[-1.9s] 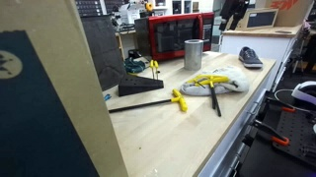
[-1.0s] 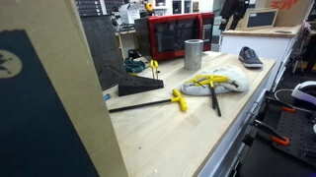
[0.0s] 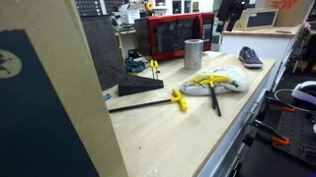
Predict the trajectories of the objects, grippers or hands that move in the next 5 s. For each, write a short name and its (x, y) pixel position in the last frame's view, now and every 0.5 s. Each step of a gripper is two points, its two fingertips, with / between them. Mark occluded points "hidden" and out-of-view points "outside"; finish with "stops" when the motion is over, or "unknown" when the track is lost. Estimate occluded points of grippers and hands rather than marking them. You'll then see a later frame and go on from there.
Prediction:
gripper: (228, 31)/(219, 32) (226, 40)/(217, 42) (225, 48)/(218, 51) (225, 51)/(222, 56) (226, 57)/(224, 62) (212, 59)/(211, 65) (203, 63)/(196, 70) (205, 69)/(192, 77) (208, 74)/(192, 82) (204, 79)/(190, 85) (201, 82)/(192, 85)

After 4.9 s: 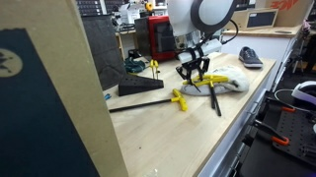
small yellow T-handle hex key: (192, 84) (191, 83) (191, 83) (191, 84) (191, 84) (191, 84) (192, 83) (192, 84) (192, 80) (190, 71) (188, 56)
gripper: (201, 82)/(192, 85) (200, 81)/(191, 84) (195, 69)/(186, 72) (199, 62)/(183, 66) (204, 74)/(186, 80) (201, 81)/(190, 85) (194, 83)/(194, 83) (196, 83)/(192, 84) (197, 83)/(193, 85) (195, 82)/(194, 83) (189, 57)/(188, 57)

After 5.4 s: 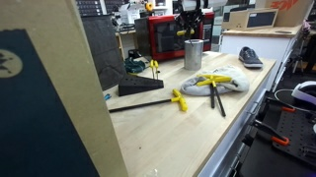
small yellow T-handle hex key: (186, 34) (188, 9) hidden hidden hidden hidden (185, 25) (186, 37) stops
gripper: (187, 36)/(186, 36) (188, 18)/(187, 19) (194, 16)/(193, 16) (199, 20)/(198, 21) (198, 24)/(196, 24) (192, 26)/(191, 26) (188, 27)/(186, 28) (191, 31)/(187, 32) (197, 31)/(184, 34) (197, 33)/(181, 36) (195, 41)/(180, 42)

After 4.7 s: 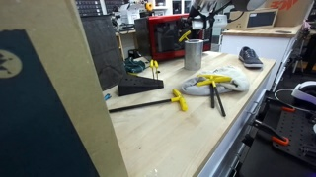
gripper: (196, 33)/(180, 34) (194, 42)/(179, 43) (194, 15)/(179, 14) outside/(184, 0) (187, 13)/(182, 17) (185, 24)/(185, 28) (188, 33)/(189, 35) (191, 37)/(192, 38) (189, 40)/(189, 39) (186, 42)/(186, 41) (185, 38)/(184, 38)

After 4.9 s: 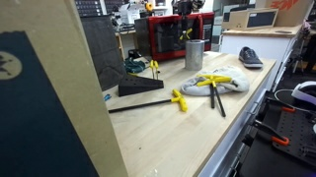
small yellow T-handle hex key: (187, 35) (181, 22) (182, 6) (182, 5) (175, 7) (171, 6) (173, 5) (166, 10) (147, 18) (156, 17) (166, 17)
gripper: (185, 39)/(185, 39) (179, 24)/(178, 24) (176, 6)/(175, 6) (179, 7)/(177, 8) (171, 9)/(168, 10) (171, 7)/(168, 7) (172, 8)/(169, 9) (165, 13)/(162, 14) (146, 19)/(143, 20) (146, 10)/(143, 11) (163, 15)/(160, 16)

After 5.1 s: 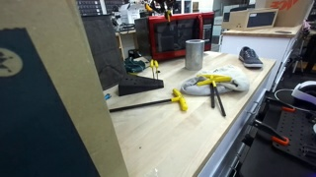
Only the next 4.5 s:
small yellow T-handle hex key: (168, 17) (184, 19) (194, 20) (199, 22) (196, 23) (193, 30) (194, 37) (194, 39) (194, 40) (193, 41)
gripper: (169, 16)/(166, 18) (190, 17)/(187, 19) (201, 18)/(198, 20) (201, 20)/(198, 22) (198, 21)/(195, 23) (195, 28)/(192, 29) (196, 36)/(194, 37) (197, 39)/(194, 40) (202, 36)/(192, 42) (204, 34)/(189, 42)

